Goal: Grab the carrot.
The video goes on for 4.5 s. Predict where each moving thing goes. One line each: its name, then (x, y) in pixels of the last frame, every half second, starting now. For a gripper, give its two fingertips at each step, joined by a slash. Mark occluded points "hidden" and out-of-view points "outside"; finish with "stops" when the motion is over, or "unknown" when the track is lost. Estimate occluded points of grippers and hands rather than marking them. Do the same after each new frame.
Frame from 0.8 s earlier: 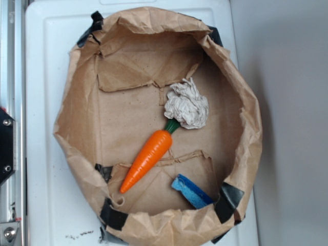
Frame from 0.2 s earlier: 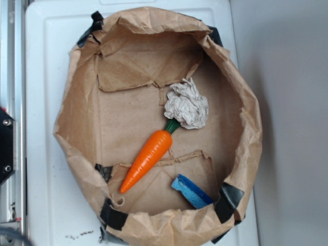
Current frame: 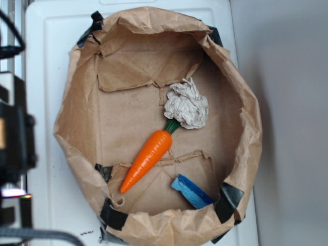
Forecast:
orange toy carrot: (149, 156) hidden hidden hidden (149, 156) (149, 156) (149, 156) (150, 156) (150, 156) (159, 162)
crumpled white paper ball: (187, 105) (187, 105) (187, 105) (187, 105) (187, 105) (187, 105) (187, 105) (187, 105) (187, 105) (195, 105)
black robot gripper: outside outside (120, 143)/(166, 143) (131, 143)/(177, 141) (145, 128)/(189, 120) (112, 114)/(151, 99) (111, 125)/(143, 112) (127, 141)/(151, 132) (142, 157)/(158, 153) (149, 164)/(168, 158)

